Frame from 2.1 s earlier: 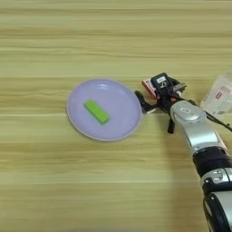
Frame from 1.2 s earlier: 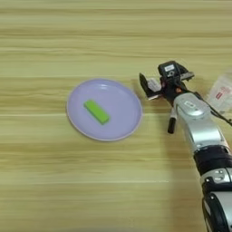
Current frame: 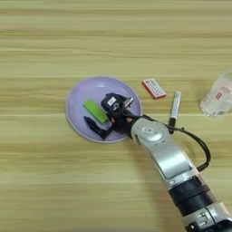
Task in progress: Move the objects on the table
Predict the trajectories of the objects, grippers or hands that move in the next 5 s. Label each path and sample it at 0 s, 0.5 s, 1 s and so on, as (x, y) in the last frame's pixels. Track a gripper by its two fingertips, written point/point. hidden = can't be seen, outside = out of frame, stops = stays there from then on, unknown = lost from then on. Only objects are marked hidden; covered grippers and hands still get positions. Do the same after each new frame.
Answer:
green rectangular block: (96, 112) (97, 112) (99, 111) (100, 111) (105, 104) (127, 82) (158, 86) (164, 98) (160, 101) (158, 101) (157, 104)
purple plate: (104, 109) (106, 110) (109, 108) (112, 106) (115, 105) (115, 105) (115, 105) (115, 105) (115, 105) (114, 105) (110, 105)
black robot gripper: (84, 116)/(108, 94) (85, 115)/(102, 98) (88, 113)/(100, 101) (92, 110)/(100, 102) (97, 105)/(105, 97) (118, 80)/(128, 75) (149, 83)/(160, 79) (155, 95)/(166, 91) (151, 99)/(161, 94) (149, 99)/(163, 92) (146, 92)/(172, 81)

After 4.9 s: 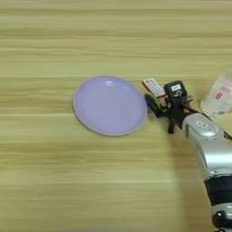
clear water bottle with red cap: (223, 90) (223, 90) (223, 90) (223, 90) (223, 90) (223, 90) (223, 90) (223, 90) (223, 89) (218, 80) (203, 72)
black robot gripper: (146, 95)/(170, 84) (146, 79)/(179, 69) (181, 59)/(203, 54) (217, 40)/(227, 40) (220, 53)/(230, 54) (215, 75)/(230, 74) (211, 79)/(230, 79) (208, 82)/(230, 82) (209, 82)/(230, 82) (205, 73)/(230, 73) (189, 67)/(214, 66)

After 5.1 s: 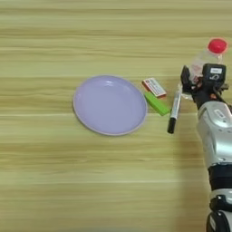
clear water bottle with red cap: (200, 71) (173, 59) (147, 68) (121, 77) (105, 82) stops
black robot gripper: (185, 66)/(210, 65) (156, 55)/(182, 54) (130, 65)/(155, 61) (105, 75)/(129, 69) (89, 82)/(114, 74) (90, 85)/(117, 76) (91, 88)/(120, 78) (100, 93)/(132, 83) (123, 100)/(157, 93) (145, 107)/(183, 103) (150, 112)/(188, 110)

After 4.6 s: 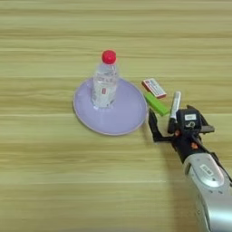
white marker with black cap: (174, 112) (174, 112) (174, 112) (174, 112) (174, 112) (193, 111) (210, 110) (220, 110) stops
black robot gripper: (150, 108)/(188, 105) (150, 114)/(188, 111) (150, 119)/(188, 117) (154, 120)/(185, 119) (160, 120)/(180, 119) (188, 119)/(198, 118) (209, 118)/(215, 117) (215, 116)/(226, 115) (208, 112)/(229, 111) (201, 106)/(230, 106) (183, 98)/(218, 98)

